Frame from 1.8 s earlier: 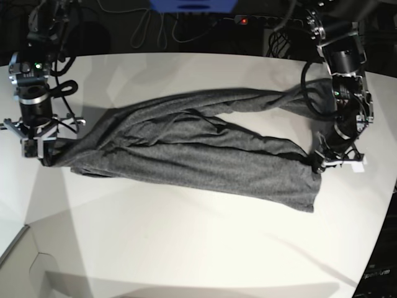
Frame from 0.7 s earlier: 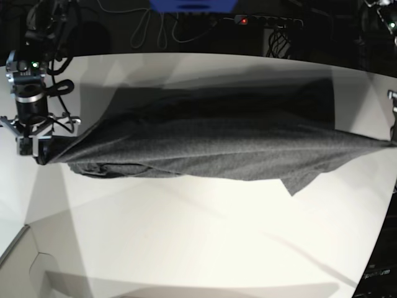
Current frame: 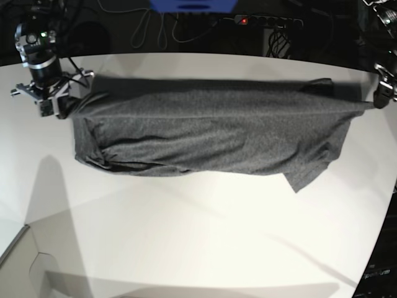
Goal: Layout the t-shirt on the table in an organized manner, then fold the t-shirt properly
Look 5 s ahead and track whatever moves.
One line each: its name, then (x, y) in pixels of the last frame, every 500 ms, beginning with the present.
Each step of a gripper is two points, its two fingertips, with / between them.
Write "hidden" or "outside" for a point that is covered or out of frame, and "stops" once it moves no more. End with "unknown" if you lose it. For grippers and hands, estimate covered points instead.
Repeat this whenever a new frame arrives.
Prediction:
grey t-shirt: (214, 129) (213, 128) (212, 128) (212, 128) (212, 128) (213, 128) (214, 130) (206, 126) (206, 125) (201, 129) (195, 134)
robot's left gripper: (380, 108)/(380, 108) (380, 103)/(377, 112) (366, 174)/(359, 183) (301, 186)/(287, 190) (295, 184)/(284, 185) (320, 194)/(319, 195) (364, 178)/(364, 178) (351, 126)/(351, 126) (352, 122)/(352, 122) (351, 119)/(351, 119) (352, 140)/(352, 140)
robot's right gripper: (63, 116)/(62, 116) (70, 106)/(49, 111) (73, 134)/(51, 138) (84, 140)/(62, 145) (81, 148)/(59, 154) (104, 150)/(84, 158) (108, 150)/(88, 158) (147, 154)/(127, 165) (188, 160)/(172, 176) (158, 197)/(140, 207) (143, 233)/(119, 238)

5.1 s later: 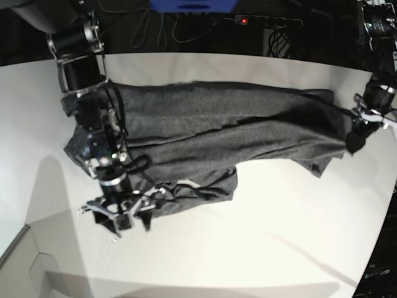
grey t-shirt: (194, 135) (194, 135) (194, 135) (194, 135) (194, 135) (194, 135) (200, 145) stops
robot's left gripper: (352, 150)/(351, 150) (330, 151)/(328, 151) (340, 141)/(339, 142) (345, 155)/(335, 163) (325, 145)/(311, 150) (321, 130)/(308, 135) (320, 117)/(306, 122) (319, 112)/(305, 117) (334, 135)/(319, 139) (315, 152)/(301, 158) (330, 150)/(317, 157)
robot's right gripper: (146, 229)/(122, 234) (168, 174)/(144, 182) (170, 150)/(147, 159) (187, 142)/(166, 155) (237, 170)/(219, 184) (236, 170)/(219, 182) (232, 225)/(230, 226) (230, 257)/(220, 259) (232, 202)/(214, 208) (186, 152)/(168, 160) (185, 148)/(167, 156)

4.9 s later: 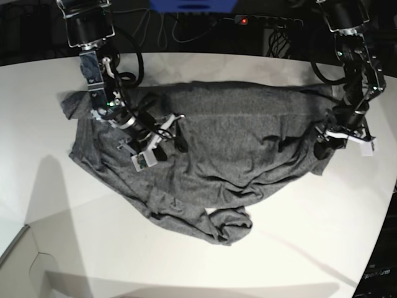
robot's left gripper: (331, 150)/(318, 157) (321, 147)/(309, 155) (307, 159)/(306, 159) (257, 131)/(256, 131) (260, 114)/(259, 114) (273, 112)/(259, 110) (269, 120)/(253, 116) (276, 121)/(260, 117) (285, 118)/(269, 115) (278, 124)/(277, 124) (311, 196)/(310, 196)
robot's right gripper: (185, 149)/(167, 156) (185, 145)/(167, 152) (185, 145)/(167, 152) (185, 145)/(167, 152) (185, 142)/(167, 149) stops

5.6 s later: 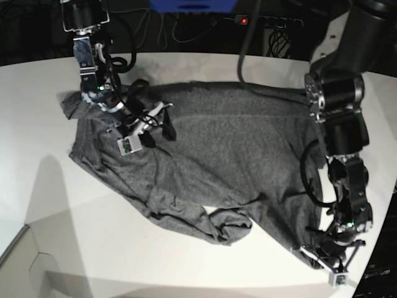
grey t-shirt: (210, 156) (206, 159) (203, 162) (200, 165) (199, 164) (198, 163) (198, 163) (198, 163) (198, 163) (208, 156) (216, 148)
robot's left gripper: (315, 263)/(314, 263) (326, 288)/(325, 288) outside (321, 258)/(319, 259) (343, 254)/(329, 257) (346, 165)/(333, 169) (353, 147)/(340, 153) (341, 161)/(329, 168) (335, 162)/(335, 162) (365, 147)/(365, 147) (370, 114)/(370, 114)
robot's right gripper: (173, 136)/(155, 141) (165, 131)/(148, 137) (150, 129)/(133, 134) (140, 122)/(123, 127) (136, 120)/(117, 126) (131, 124)/(112, 128) (132, 122)/(113, 126) (130, 124)/(111, 128) (130, 125)/(111, 129) (130, 128)/(111, 132) (129, 132)/(109, 136)

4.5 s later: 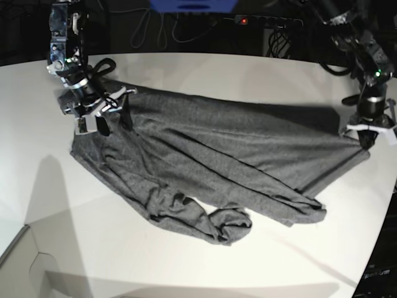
grey t-shirt: (208, 156) (216, 148) (219, 145) (220, 142) (220, 140) (220, 139) (220, 139) (220, 140) (215, 147) (209, 153) (207, 154)
robot's left gripper: (365, 147)/(365, 147) (370, 114)/(370, 114) (372, 101)/(372, 101) (371, 101)/(371, 101) (372, 88)/(372, 88) (372, 89)/(372, 89) (372, 88)/(372, 89) (370, 87)/(370, 87) (369, 87)/(369, 87) (364, 84)/(363, 84) (362, 89)/(362, 89)
robot's right gripper: (130, 128)/(111, 132) (129, 132)/(109, 136) (116, 174)/(99, 175) (106, 175)/(94, 175) (85, 189)/(84, 189) (120, 179)/(104, 181) (135, 178)/(120, 181) (125, 181)/(124, 181) (95, 207)/(95, 207) (85, 209)/(85, 209) (93, 212)/(82, 209)

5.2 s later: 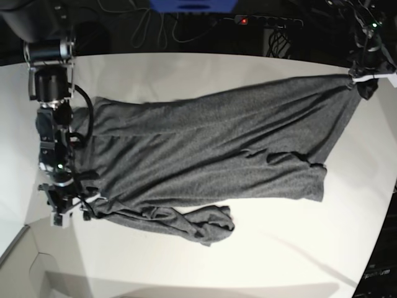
grey t-shirt: (207, 154) (207, 154) (207, 154) (207, 154) (207, 154) (207, 154) (207, 155) (207, 155) (205, 153) (202, 148) (202, 142)
robot's left gripper: (370, 94)/(366, 99) (387, 120)/(380, 128) (363, 155)/(356, 163) (348, 156)/(341, 163) (348, 155)/(341, 162) (341, 173)/(332, 178) (316, 160)/(316, 161) (316, 159)/(316, 159) (322, 155)/(322, 155) (332, 149)/(332, 149) (338, 145)/(338, 145)
robot's right gripper: (90, 217)/(74, 214) (101, 160)/(83, 165) (83, 133)/(64, 137) (87, 123)/(78, 126) (92, 119)/(91, 119) (74, 119)/(62, 121) (81, 134)/(64, 136) (88, 127)/(71, 128) (80, 119)/(79, 119) (61, 109)/(59, 108) (62, 87)/(61, 86)

